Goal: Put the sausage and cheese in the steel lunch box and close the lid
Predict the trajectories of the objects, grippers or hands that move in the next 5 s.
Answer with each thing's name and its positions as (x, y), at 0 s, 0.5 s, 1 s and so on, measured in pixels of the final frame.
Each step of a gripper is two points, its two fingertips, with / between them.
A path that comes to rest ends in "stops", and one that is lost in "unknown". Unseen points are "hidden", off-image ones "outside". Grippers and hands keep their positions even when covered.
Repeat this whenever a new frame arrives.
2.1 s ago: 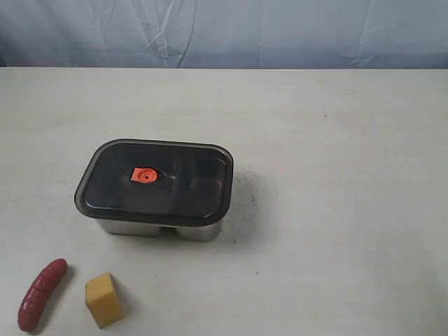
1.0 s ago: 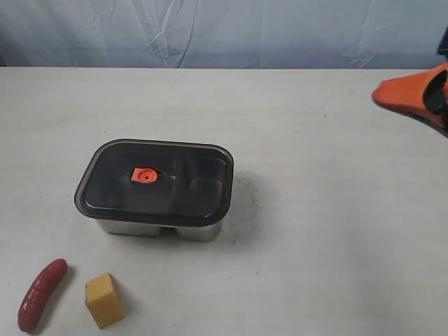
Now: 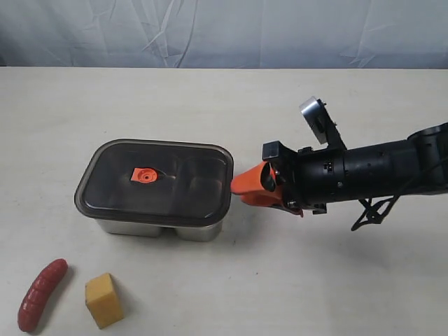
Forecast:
dark lunch box lid with orange valve: (155, 181) (155, 181) (155, 181) (155, 181) (155, 181) (154, 180) (152, 180) (150, 180) (148, 181) (146, 183) (145, 183)
robot's right gripper: (232, 183)/(246, 195) (229, 192)/(243, 204) (233, 192)/(248, 204) (219, 186)/(235, 196) (222, 196)/(238, 206) (224, 199)/(229, 202) (223, 199)/(223, 199) (223, 198)/(223, 198) (223, 198)/(223, 198) (213, 207)/(213, 207) (210, 205)/(214, 208)

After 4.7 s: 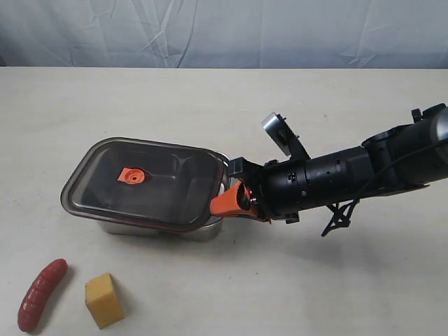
dark lunch box lid with orange valve: (145, 183) (145, 183) (145, 183) (145, 183) (143, 183) (142, 183) (142, 183) (134, 188) (124, 194) (116, 194) (111, 183)
robot's right gripper: (212, 207)/(212, 207) (205, 202)/(219, 211) (207, 201)/(222, 210) (205, 199)/(220, 209) (200, 194)/(217, 203) (201, 193)/(217, 202) (198, 196)/(214, 204) (201, 197)/(206, 200) (195, 193)/(199, 195) (177, 173)/(179, 175) (170, 173)/(172, 174)

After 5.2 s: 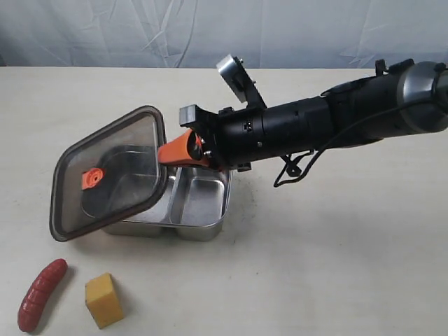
dark lunch box lid with orange valve: (109, 174) (208, 113) (324, 80) (322, 158) (295, 226) (294, 228) (302, 230) (302, 226) (298, 220) (295, 220) (290, 226)
robot's right gripper: (161, 152)/(164, 154) (244, 10)/(247, 11) (355, 73)/(358, 70) (327, 167)/(329, 163) (285, 281)/(285, 280) (277, 315)/(286, 285) (282, 335)/(296, 285) (274, 318)/(289, 269) (269, 316)/(284, 267) (268, 323)/(290, 255) outside/(274, 274)

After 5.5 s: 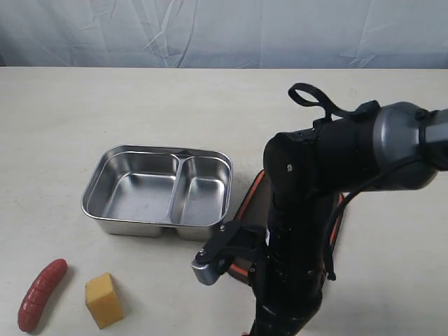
robot's left gripper: outside outside outside outside outside outside outside outside (9, 247)/(10, 247) (33, 269)/(53, 271) (36, 298)/(57, 300)
robot's right gripper: outside/(287, 319) outside/(254, 283) (145, 316)/(191, 252) (131, 249)/(182, 197) (175, 167)/(175, 167) (403, 46)/(403, 46) (435, 158)/(435, 158) stops

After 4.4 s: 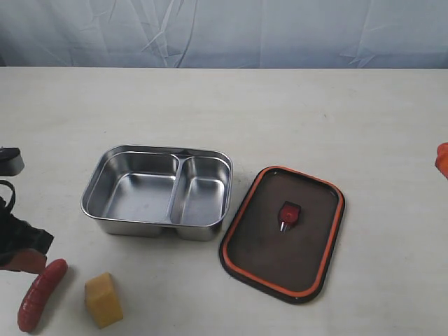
red sausage: (41, 294) (41, 295) (41, 296) (41, 297) (36, 283) (35, 243) (76, 182) (111, 171) (125, 182) (130, 188) (132, 189)
robot's left gripper: (31, 265)/(50, 267) (36, 296)/(56, 298) (37, 301)/(58, 302) (35, 299)/(56, 300) (29, 287)/(50, 289) (29, 239)/(49, 241) (70, 175)/(89, 180) (109, 170)/(127, 174) (111, 159)/(134, 164) (92, 177)/(93, 177) (80, 261)/(84, 273)

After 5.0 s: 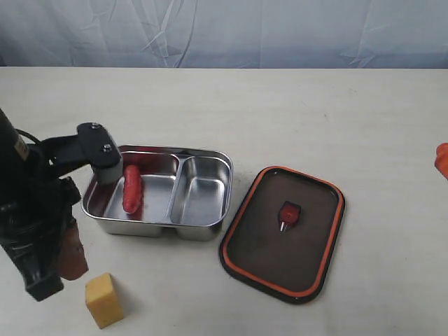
yellow cheese wedge: (104, 300) (104, 300) (104, 300) (104, 300) hidden hidden (199, 194) hidden hidden (205, 202) (205, 202)
robot's left gripper: (82, 260)/(85, 275) (106, 255)/(72, 298) (114, 274)/(68, 317) (120, 276)/(76, 317) (131, 294)/(84, 326) (124, 304)/(91, 323) (201, 178)/(189, 212) (206, 146)/(201, 177) (204, 152)/(201, 183) (205, 146)/(203, 183) (180, 101)/(180, 101)
robot's right gripper: (436, 157)/(436, 157) (435, 158)/(435, 158) (435, 158)/(435, 158) (434, 159)/(434, 159) (434, 160)/(434, 160) (434, 160)/(434, 160) (432, 162)/(432, 162) (431, 163)/(431, 163) (431, 163)/(431, 163) (431, 162)/(431, 162) (403, 166)/(403, 166)

